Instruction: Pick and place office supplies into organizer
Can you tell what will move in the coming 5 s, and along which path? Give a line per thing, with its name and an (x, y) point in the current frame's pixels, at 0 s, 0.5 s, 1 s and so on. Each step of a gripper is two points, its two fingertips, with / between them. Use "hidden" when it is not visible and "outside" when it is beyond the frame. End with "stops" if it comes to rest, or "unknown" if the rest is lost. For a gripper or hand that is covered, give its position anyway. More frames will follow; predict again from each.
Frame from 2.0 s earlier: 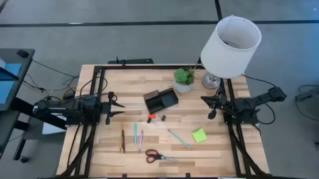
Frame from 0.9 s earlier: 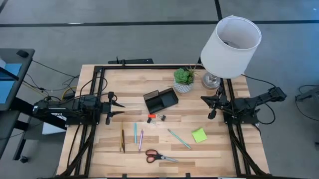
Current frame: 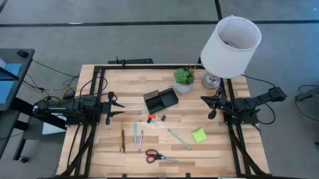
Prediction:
robot's left gripper: (125, 108)/(125, 112) (125, 108)/(125, 112) (126, 108)/(125, 112) (125, 105)/(125, 110) (127, 103)/(126, 107) (130, 97)/(132, 100) (127, 124)/(129, 126) (119, 149)/(122, 151) (116, 155)/(119, 157) (117, 149)/(120, 150) (117, 139)/(121, 140)
robot's right gripper: (201, 97)/(201, 97) (201, 97)/(201, 97) (201, 97)/(201, 97) (201, 97)/(201, 97) (203, 92)/(203, 92) (203, 89)/(203, 88) (202, 91)/(204, 87) (209, 85)/(212, 81) (211, 87)/(213, 82) stops

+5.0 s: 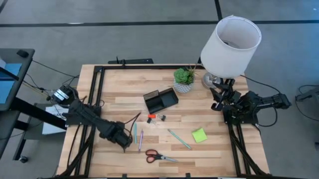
dark brown pen: (124, 141) (129, 140) (129, 140) (129, 140) (129, 139) (126, 136) (138, 121) (156, 103) (159, 101) (158, 102) hidden
robot's left gripper: (117, 139)/(121, 140) (124, 129)/(127, 131) (127, 128)/(131, 130) (126, 132)/(130, 133) (126, 131)/(129, 132) (128, 130)/(129, 131) (146, 107)/(146, 107) (158, 85)/(158, 85) (162, 86)/(162, 87) (157, 89)/(158, 91) (160, 87)/(162, 91)

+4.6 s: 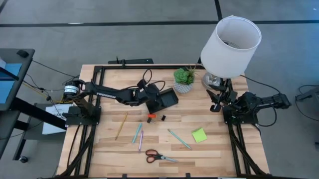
robot's left gripper: (157, 89)/(158, 91) (161, 87)/(163, 91) (127, 85)/(130, 88) (122, 120)/(125, 122) (115, 139)/(117, 140) (112, 138)/(114, 139) (113, 139)/(115, 139) (113, 139)/(115, 140) (114, 137)/(116, 138) stops

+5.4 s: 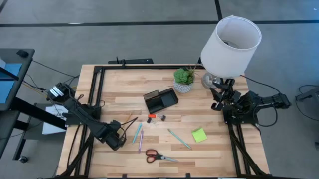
yellow pencil: (124, 123) (129, 117) (131, 118) (133, 121) (134, 123) (135, 124) (137, 123) (139, 123) (139, 123) (140, 122) (141, 109)
robot's left gripper: (117, 134)/(117, 134) (120, 129)/(120, 129) (121, 129)/(121, 129) (125, 131)/(125, 131) (128, 130)/(128, 130) (132, 129)/(132, 129) (134, 127)/(134, 127) (133, 127)/(133, 127) (134, 127)/(134, 127) (134, 124)/(136, 127) (128, 105)/(131, 109)
robot's right gripper: (210, 87)/(212, 83) (201, 101)/(202, 96) (170, 110)/(170, 105) (148, 123)/(145, 118) (146, 125)/(143, 121) (147, 123)/(144, 119) (146, 119)/(144, 116) (145, 119)/(144, 116) (144, 118)/(144, 118) (143, 117)/(143, 117) (142, 108)/(142, 107)

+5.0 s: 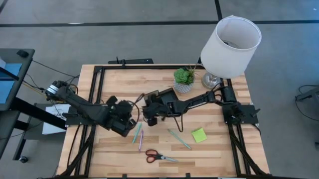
yellow pencil: (141, 109) (139, 88) (147, 87) (146, 89) (144, 92) (144, 95) stops
robot's left gripper: (128, 105)/(131, 109) (123, 96)/(127, 100) (123, 96)/(126, 100) (123, 96)/(126, 100) (123, 96)/(126, 100) (123, 96)/(126, 100) (123, 101)/(126, 105) (127, 116)/(130, 119) (138, 115)/(140, 118) (140, 119)/(142, 122) (140, 120)/(143, 123)
robot's right gripper: (142, 108)/(142, 107) (137, 90)/(137, 89) (145, 87)/(145, 86) (142, 89)/(142, 89) (141, 92)/(141, 91) (140, 94)/(141, 92) (139, 95)/(140, 92) (148, 99)/(148, 95) (157, 84)/(158, 80) stops

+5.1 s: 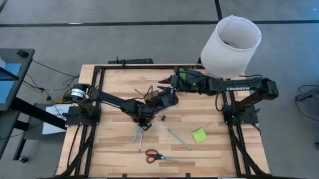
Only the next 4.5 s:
light blue marker: (137, 133) (137, 133) (137, 133) (137, 134) (138, 133) (139, 128) (140, 124) (146, 102) (151, 93) (153, 96)
robot's left gripper: (140, 120)/(142, 123) (140, 120)/(143, 122) (139, 121)/(142, 123) (142, 123)/(142, 123) (148, 124)/(148, 124) (147, 123)/(147, 123) (149, 117)/(149, 117) (150, 89)/(150, 89) (156, 85)/(156, 85) (156, 86)/(157, 87)
robot's right gripper: (158, 87)/(158, 83) (158, 87)/(159, 83) (159, 89)/(160, 85) (159, 89)/(160, 85) (161, 94)/(162, 90) (164, 112)/(165, 109) (169, 104)/(170, 101) stops

